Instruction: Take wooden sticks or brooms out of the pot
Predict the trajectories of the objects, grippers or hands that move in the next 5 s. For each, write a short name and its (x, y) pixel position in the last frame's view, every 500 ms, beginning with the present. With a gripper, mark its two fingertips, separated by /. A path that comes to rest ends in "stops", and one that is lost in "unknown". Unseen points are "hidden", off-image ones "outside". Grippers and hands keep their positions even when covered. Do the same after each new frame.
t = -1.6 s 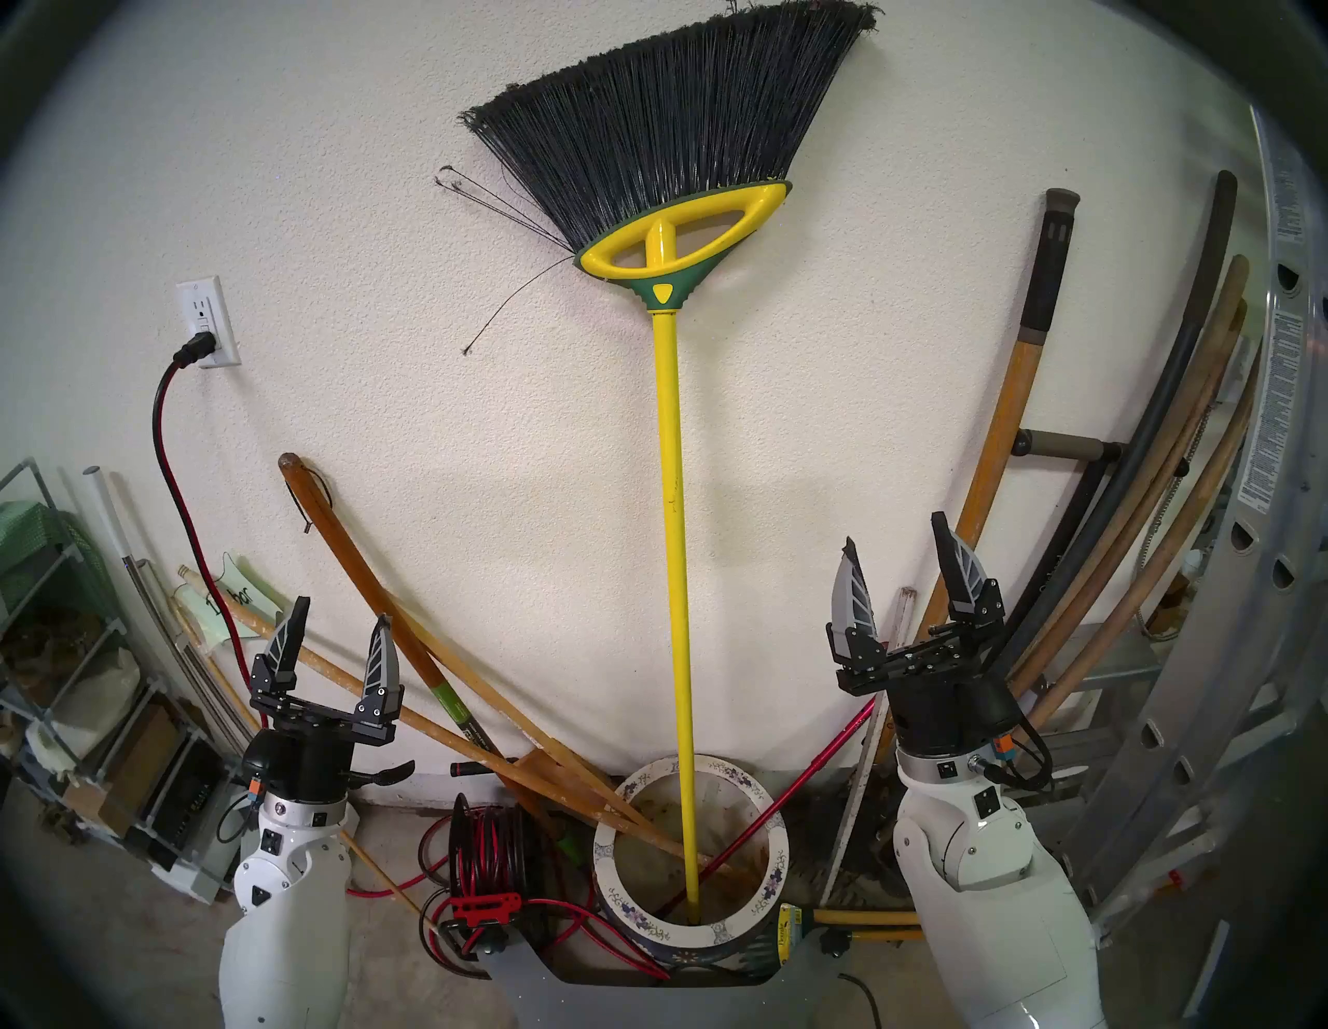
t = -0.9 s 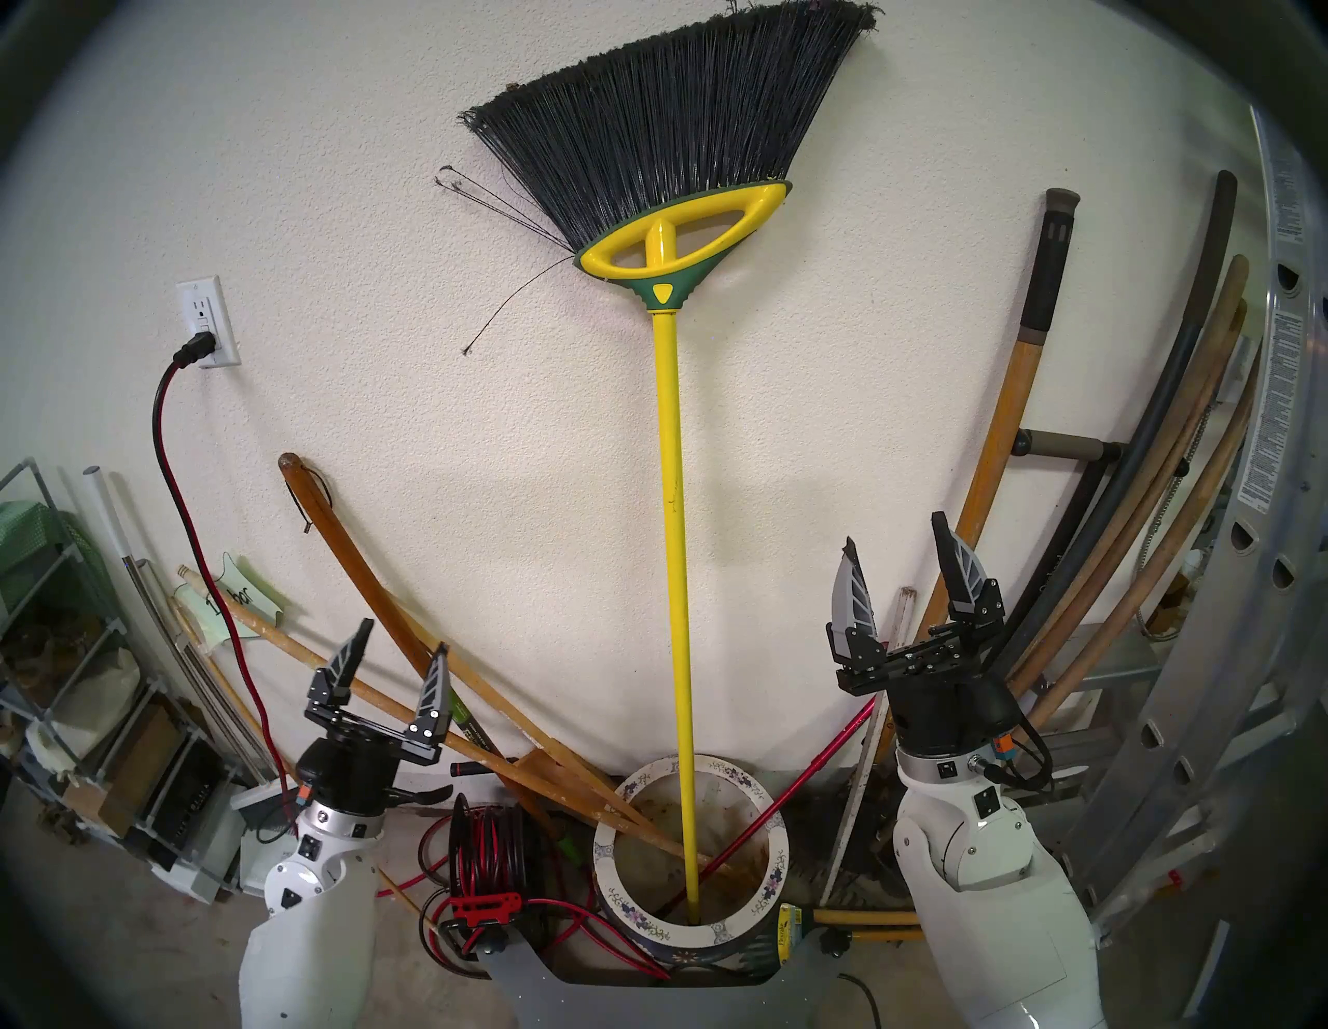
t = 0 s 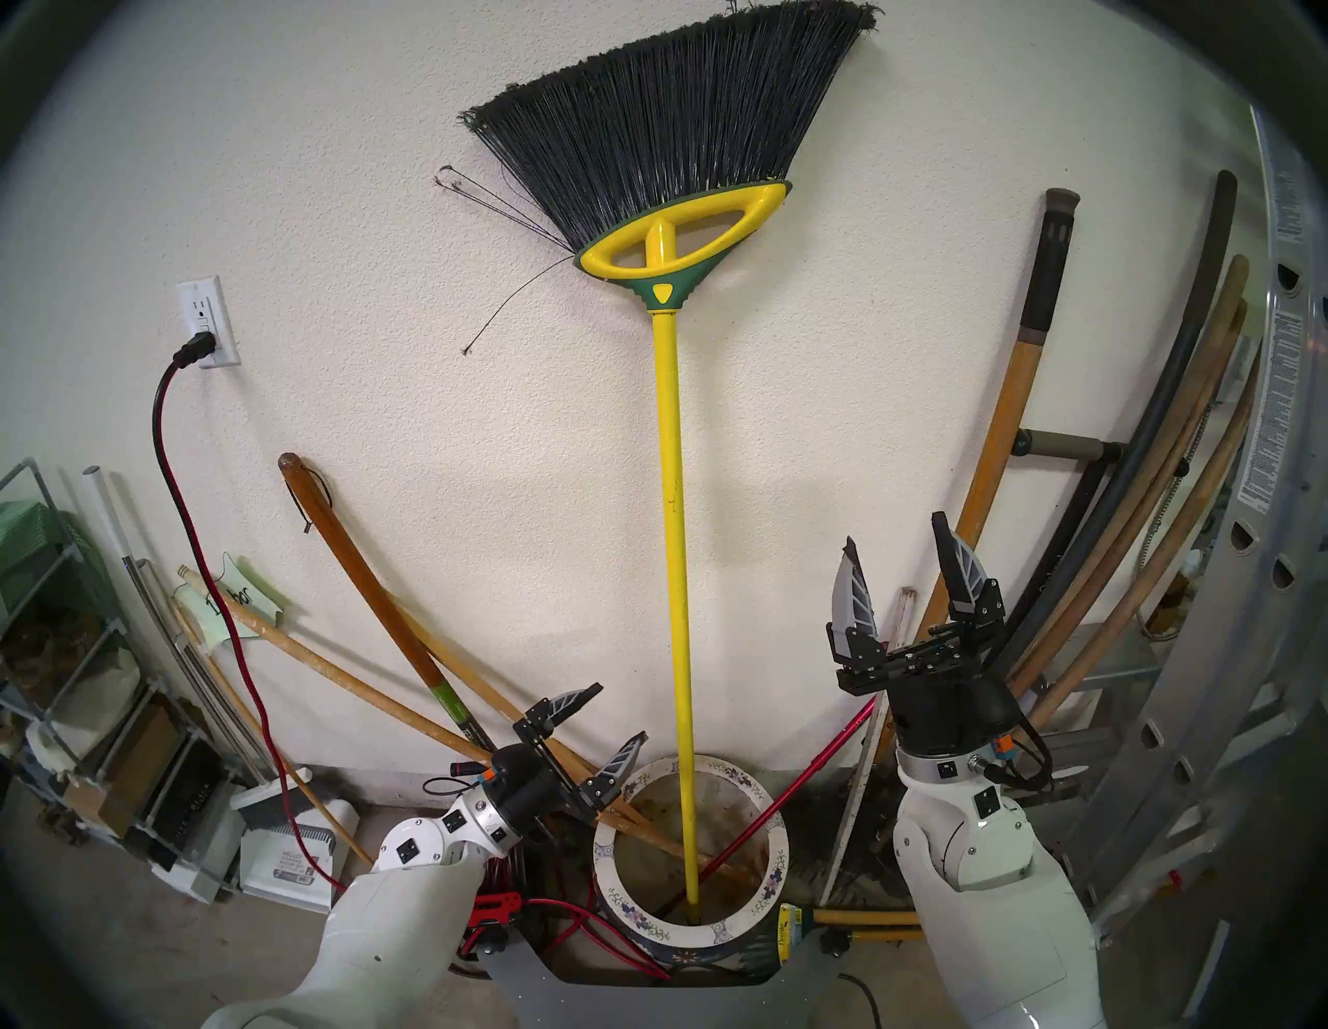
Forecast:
yellow broom with black bristles: (668, 415) (668, 415) (668, 415) (668, 415) (679, 415) (694, 415) (706, 418) (734, 421) (737, 423) stops
robot's left gripper: (599, 688)/(639, 730) (638, 698)/(674, 733) (658, 693)/(694, 723) (676, 686)/(712, 716) (690, 682)/(727, 712) (704, 695)/(711, 701) (710, 707)/(717, 714) (723, 722)/(730, 729) stops
robot's right gripper: (934, 520)/(852, 544) (934, 520)/(852, 544) (934, 520)/(852, 544) (934, 520)/(853, 544) (934, 520)/(853, 544) (934, 520)/(852, 544) (871, 571)/(801, 595) (820, 599)/(758, 625) (780, 594)/(720, 623) (752, 596)/(698, 622) (720, 607)/(711, 611)

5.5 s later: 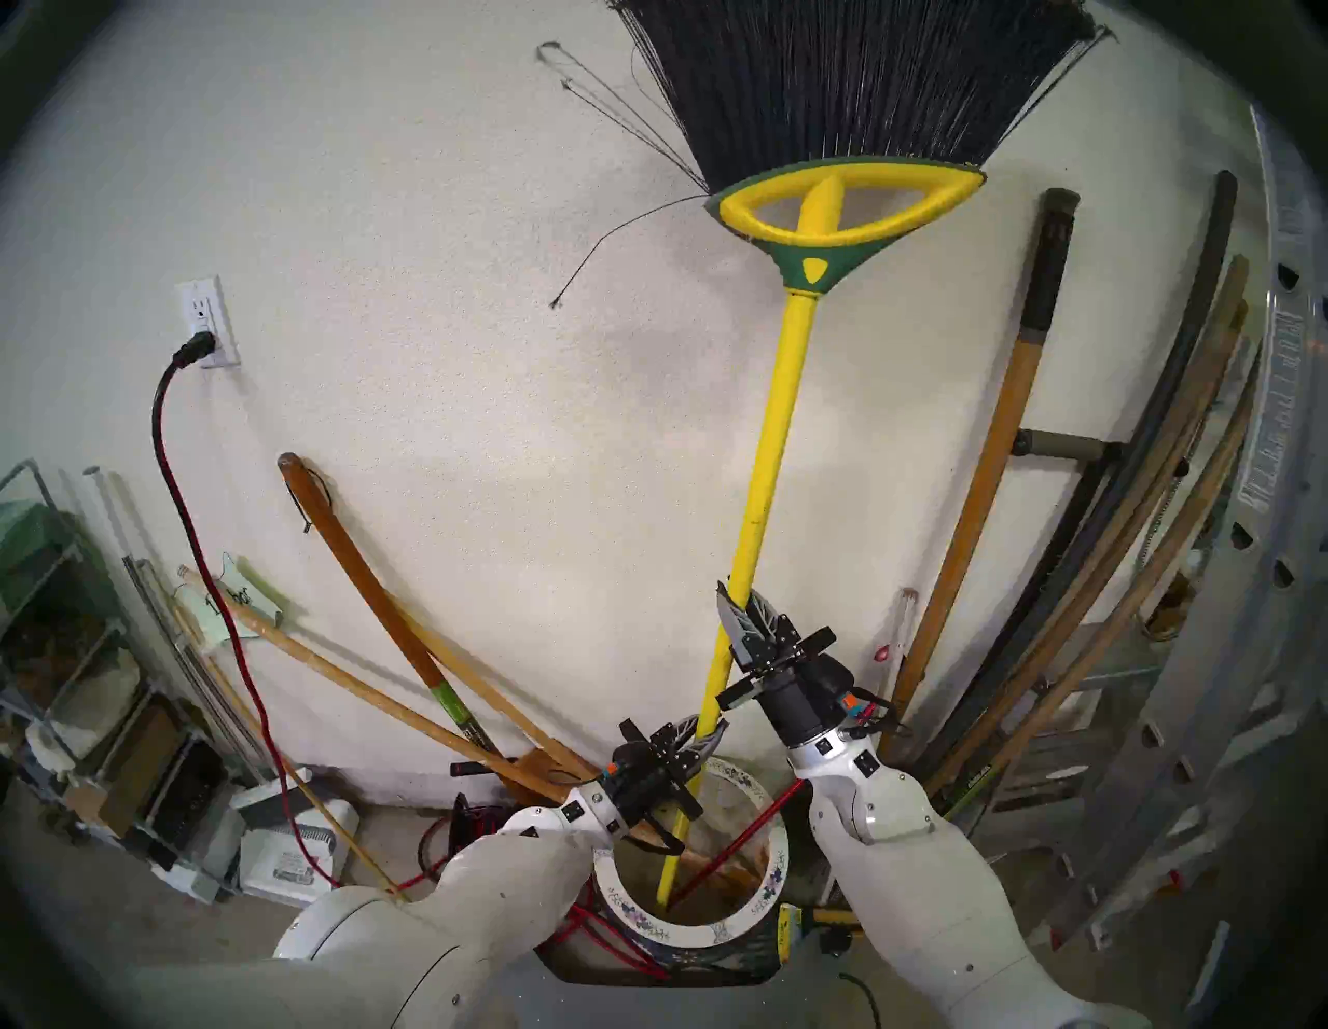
yellow broom with black bristles: (782, 402) (791, 346) (708, 295) (654, 247) (582, 224) (529, 210) (507, 191) (472, 183) (438, 223) (444, 255) (470, 269)
robot's left gripper: (714, 711)/(722, 719) (692, 656)/(701, 664) (674, 624)/(683, 631) (643, 579)/(653, 587) (622, 569)/(631, 578) (599, 550)/(607, 560) (560, 539)/(568, 552) (508, 535)/(514, 546) (512, 592)/(519, 602) (519, 612)/(525, 622) (517, 624)/(523, 632)
robot's right gripper: (732, 580)/(723, 584) (720, 520)/(710, 525) (676, 472)/(667, 477) (636, 404)/(626, 409) (583, 372)/(573, 377) (534, 330)/(524, 336) (505, 298)/(494, 304) (454, 283)/(442, 289) (431, 358)/(419, 367) (452, 398)/(441, 407) (470, 425)/(458, 433)

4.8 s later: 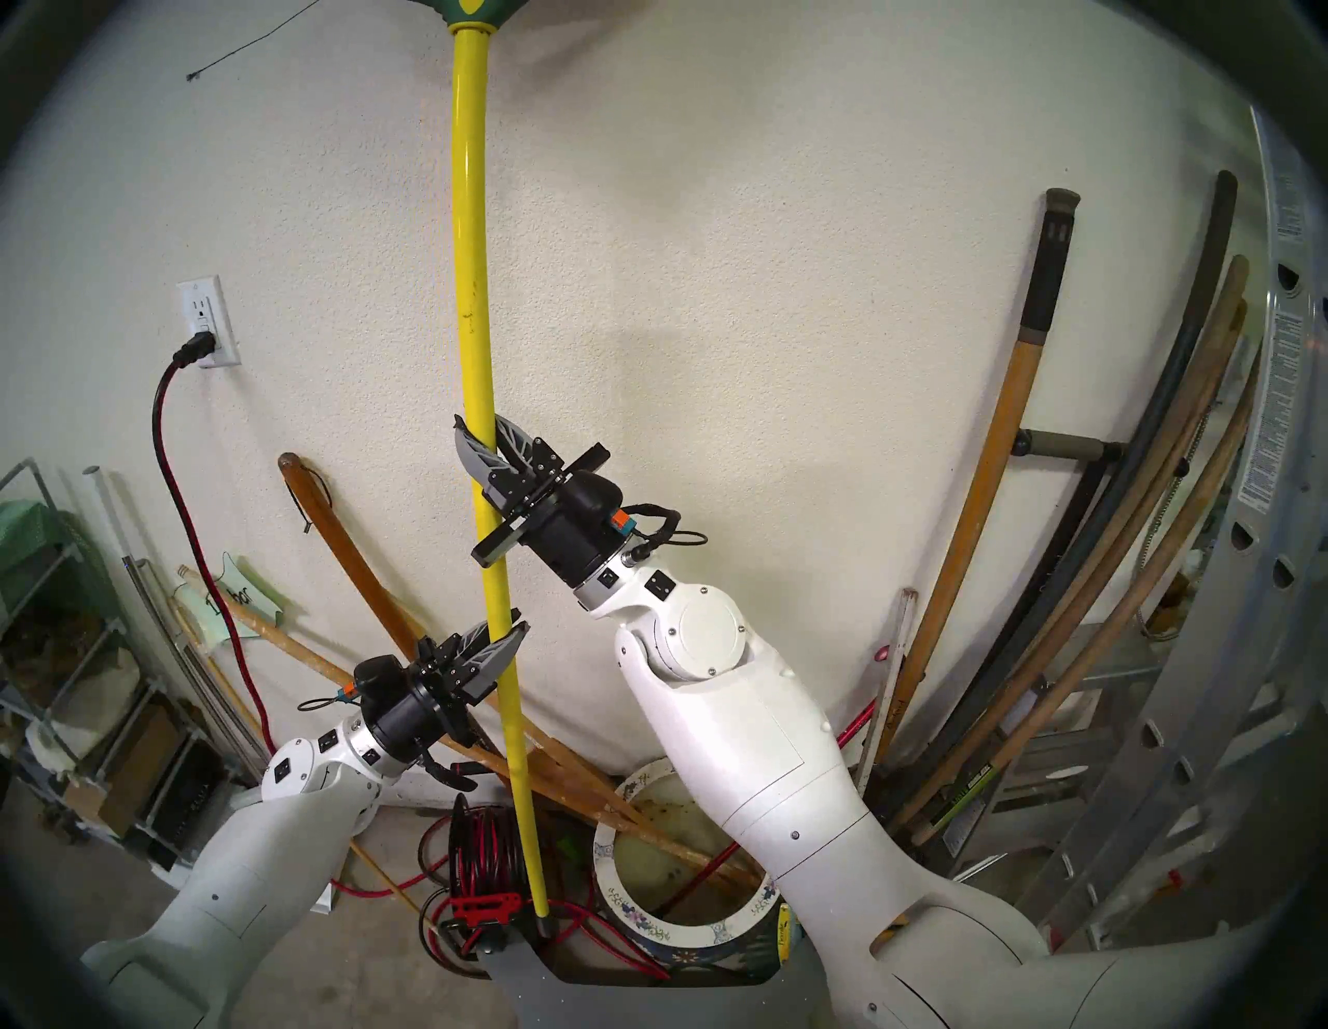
yellow broom with black bristles: (471, 257) (469, 286) (479, 322) (519, 365) (510, 363) (472, 351) (478, 366) (479, 395) (465, 424) (474, 445) (473, 452)
robot's left gripper: (516, 616)/(522, 624) (518, 643)/(524, 651) (523, 675)/(529, 682) (525, 706)/(530, 711) (526, 700)/(532, 705) (529, 677)/(534, 682) (527, 703)/(533, 707) (532, 712)/(537, 715) (529, 733)/(535, 736) (530, 748)/(536, 749) (526, 744)/(532, 746)
robot's right gripper: (468, 410)/(456, 419) (471, 457)/(459, 465) (481, 507)/(471, 515) (501, 552)/(491, 560) (498, 544)/(488, 552) (470, 518)/(461, 527) (487, 559)/(477, 567) (492, 574)/(482, 582) (480, 604)/(471, 613) stops

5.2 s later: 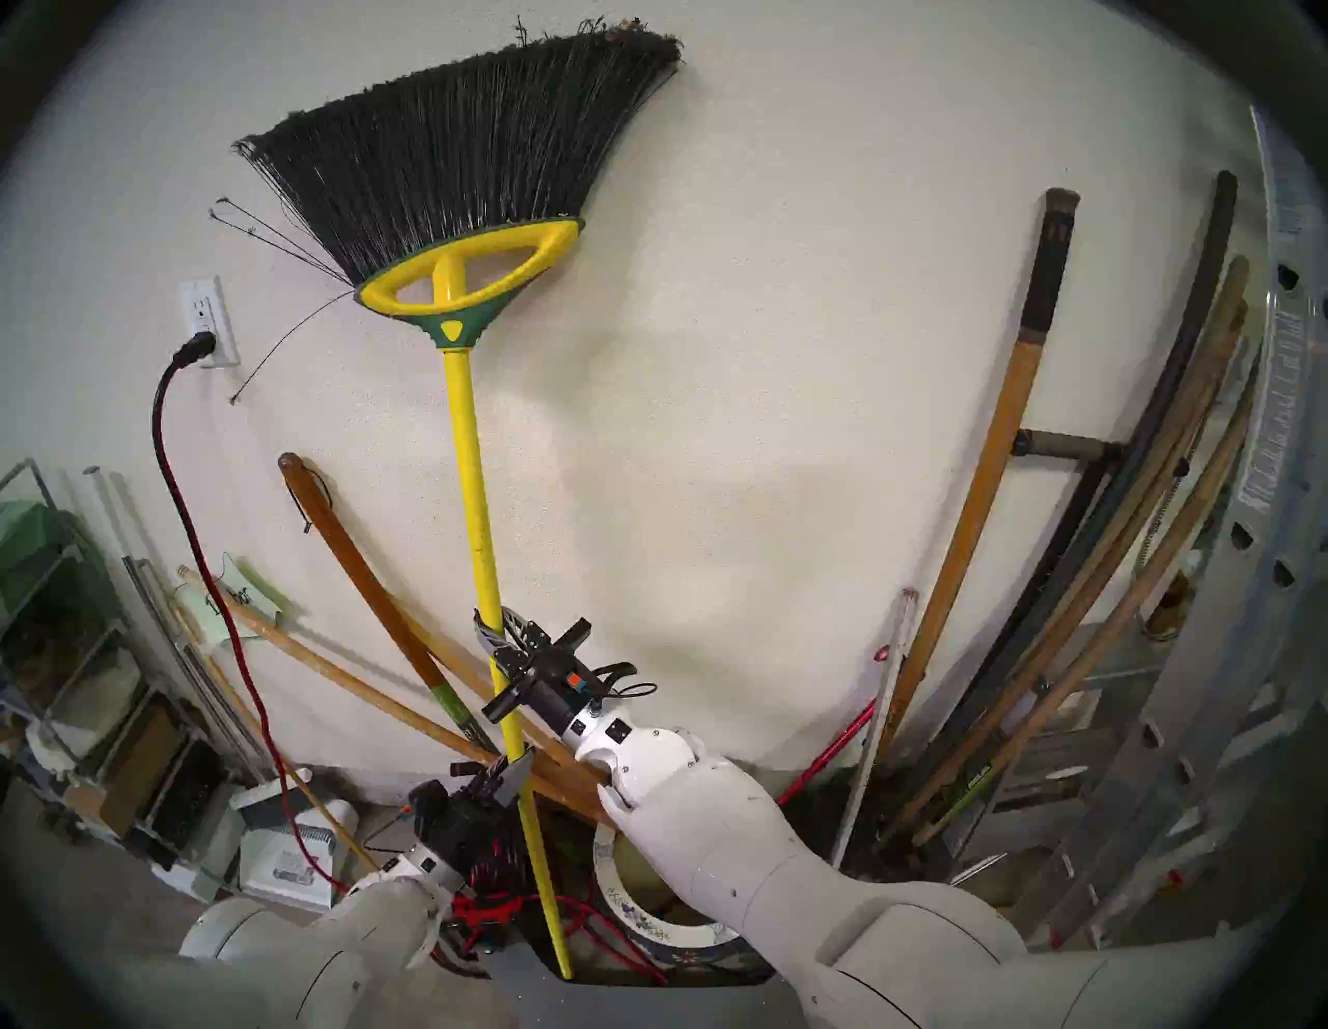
robot's right gripper: (483, 607)/(476, 613) (489, 597)/(481, 603) (495, 591)/(487, 597) (495, 589)/(488, 595) (502, 592)/(494, 598) (542, 582)/(493, 620) (543, 577)/(491, 614) (527, 571)/(474, 611) (527, 543)/(470, 584) (599, 507)/(536, 537) (716, 485)/(652, 503)

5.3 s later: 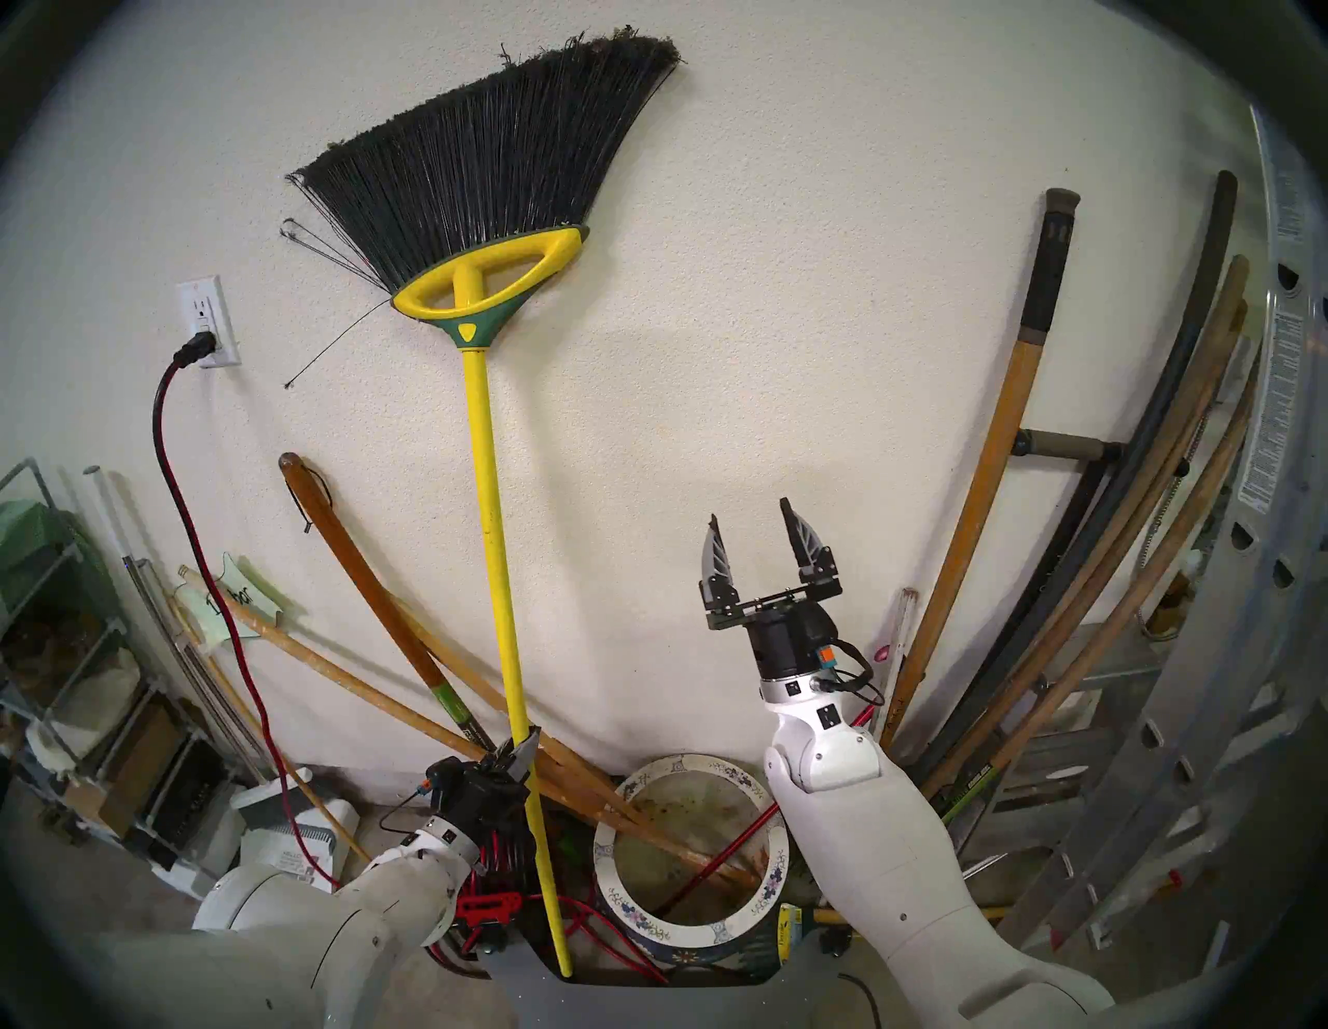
robot's left gripper: (528, 726)/(536, 726) (531, 725)/(538, 726) (533, 725)/(541, 726) (537, 717)/(556, 718) (531, 711)/(567, 713) (526, 699)/(562, 702) (513, 692)/(547, 697) (495, 690)/(529, 693) (497, 687)/(530, 691) (502, 677)/(533, 683) (493, 659)/(521, 666)
robot's right gripper: (781, 504)/(716, 519) (813, 534)/(746, 549) (818, 545)/(751, 561) stops

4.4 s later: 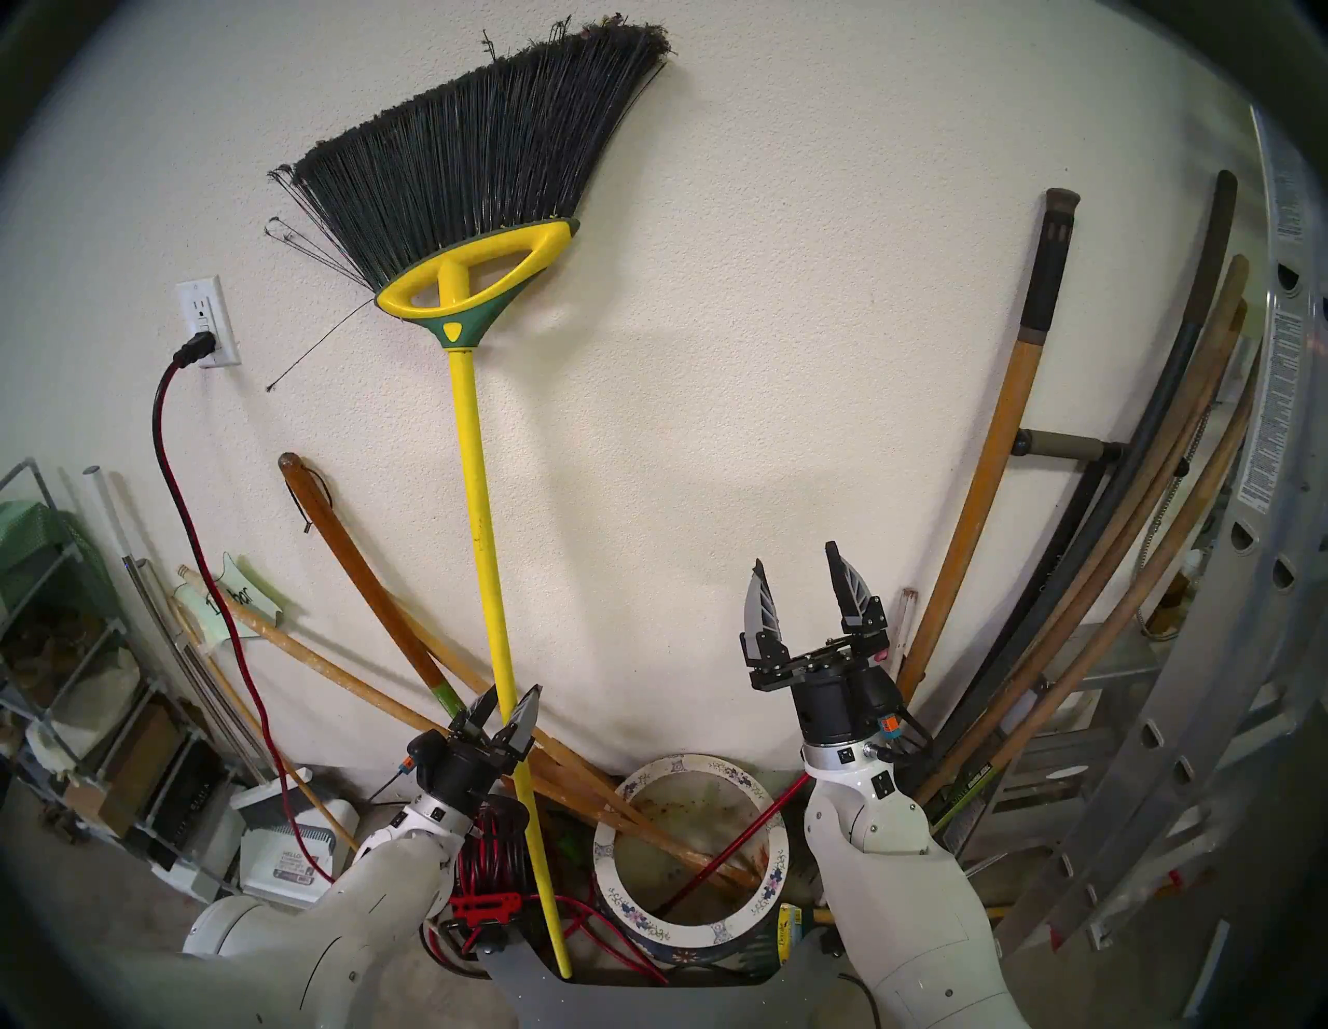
robot's left gripper: (503, 679)/(534, 684) (496, 662)/(524, 669) (484, 646)/(510, 654) (471, 626)/(490, 637) (418, 592)/(430, 605) (359, 574)/(373, 589) (385, 574)/(419, 587) (394, 582)/(448, 600) (435, 594)/(499, 627) (464, 599)/(528, 635) (461, 577)/(530, 614)

